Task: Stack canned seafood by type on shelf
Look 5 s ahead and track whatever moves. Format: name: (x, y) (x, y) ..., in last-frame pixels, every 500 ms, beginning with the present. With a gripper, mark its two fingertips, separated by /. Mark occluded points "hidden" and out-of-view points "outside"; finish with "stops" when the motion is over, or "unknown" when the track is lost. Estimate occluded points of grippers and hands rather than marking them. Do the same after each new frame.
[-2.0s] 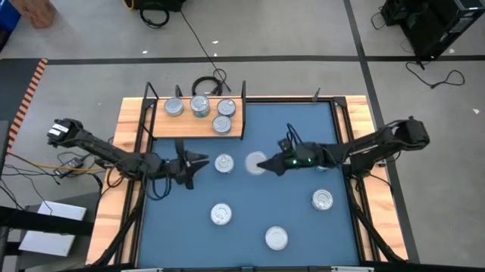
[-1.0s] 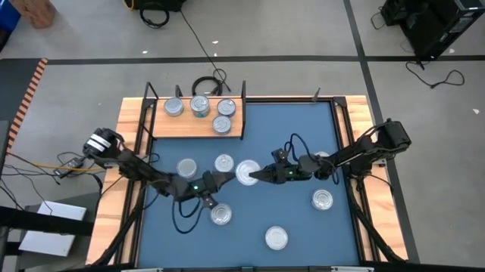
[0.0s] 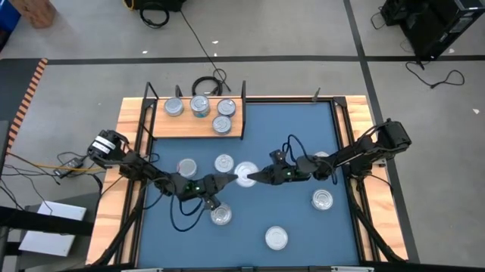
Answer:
silver seafood can: (246, 175) (245, 175) (237, 166) (229, 156) (221, 147) (207, 133) (192, 120) (183, 114) (182, 118) (180, 121) (177, 119)
robot's left gripper: (237, 176)/(238, 176) (238, 179)/(239, 178) (238, 177)/(238, 176) (233, 170)/(233, 171) (215, 151)/(217, 153) (197, 134)/(201, 138) (187, 121)/(192, 125) (179, 115)/(182, 119) (177, 116)/(180, 120) (179, 121)/(182, 127) (174, 119)/(177, 125)
robot's right gripper: (248, 176)/(247, 176) (247, 177)/(246, 177) (247, 178)/(246, 178) (248, 177)/(247, 174) (253, 175)/(251, 169) stops

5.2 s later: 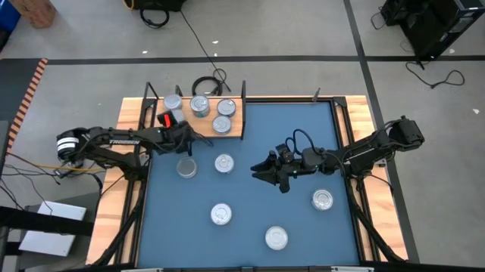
robot's left gripper: (177, 122)/(180, 129) (180, 126)/(183, 133) (178, 121)/(183, 131) (183, 121)/(186, 126) (181, 121)/(181, 121) (170, 128)/(170, 128) (177, 124)/(177, 124) (174, 128)/(174, 128) (170, 128)/(170, 128) (173, 125)/(173, 125) (172, 110)/(172, 110)

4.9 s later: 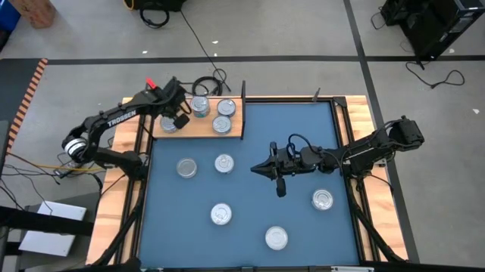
robot's left gripper: (174, 110)/(174, 110) (173, 108)/(173, 108) (170, 110)/(170, 110) (174, 104)/(174, 104) (188, 106)/(188, 106) (203, 125)/(203, 125) (209, 138)/(209, 139) (214, 146)/(214, 146) (214, 155)/(214, 155) (217, 156)/(217, 157) (220, 155)/(220, 155)

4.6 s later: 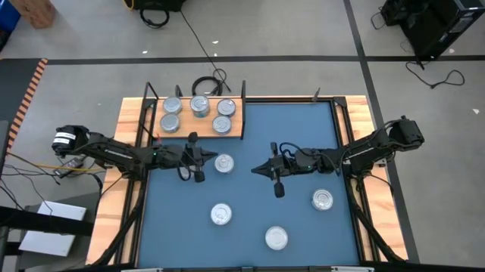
robot's left gripper: (218, 155)/(218, 155) (219, 156)/(219, 156) (220, 162)/(220, 162) (220, 162)/(220, 162) (219, 162)/(219, 162) (220, 162)/(220, 162) (220, 162)/(220, 162) (220, 162)/(220, 162) (219, 158)/(219, 158) (214, 150)/(214, 150) (212, 144)/(212, 144)
robot's right gripper: (251, 172)/(251, 172) (253, 175)/(253, 175) (254, 174)/(254, 174) (254, 174)/(254, 174) (254, 174)/(254, 174) (264, 179)/(264, 179) (284, 180)/(285, 179) (309, 175)/(312, 171) (308, 172)/(312, 167) (297, 173)/(298, 170) (295, 173)/(295, 173)

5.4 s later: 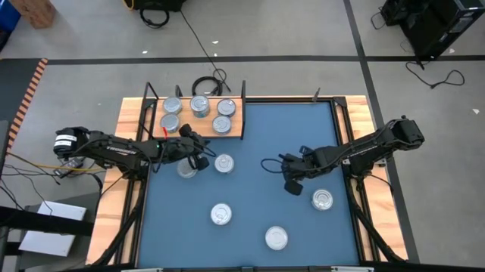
silver pull-tab can: (322, 199) (322, 199) (322, 199) (322, 199) (322, 199) (322, 199) (322, 199) hidden hidden (304, 193) (298, 191)
robot's left gripper: (210, 142)/(210, 142) (214, 136)/(214, 136) (212, 131)/(212, 131) (218, 130)/(218, 130) (223, 135)/(223, 135) (223, 148)/(223, 148) (229, 164)/(229, 164) (229, 176)/(229, 176) stops
robot's right gripper: (291, 172)/(291, 172) (284, 170)/(284, 169) (284, 168)/(284, 168) (283, 167)/(283, 166) (280, 167)/(280, 167) (273, 165)/(273, 165) (277, 178)/(278, 177) (306, 204)/(307, 202) (319, 200)/(319, 200) (299, 188)/(299, 187) (316, 196)/(316, 196)

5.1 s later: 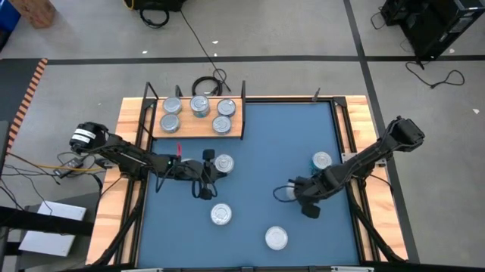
silver pull-tab can: (296, 190) (280, 186) (280, 186) (281, 186) (281, 187) (282, 190) (283, 190) (283, 190) (282, 190) (278, 184) (274, 175)
robot's right gripper: (309, 197)/(309, 197) (279, 186)/(279, 185) (271, 180)/(271, 179) (280, 182)/(281, 175) (279, 175)/(279, 171) (280, 180)/(280, 175) (281, 182)/(281, 178) (279, 183)/(279, 178) (279, 184)/(279, 180) (278, 175)/(278, 175) (278, 167)/(279, 165)

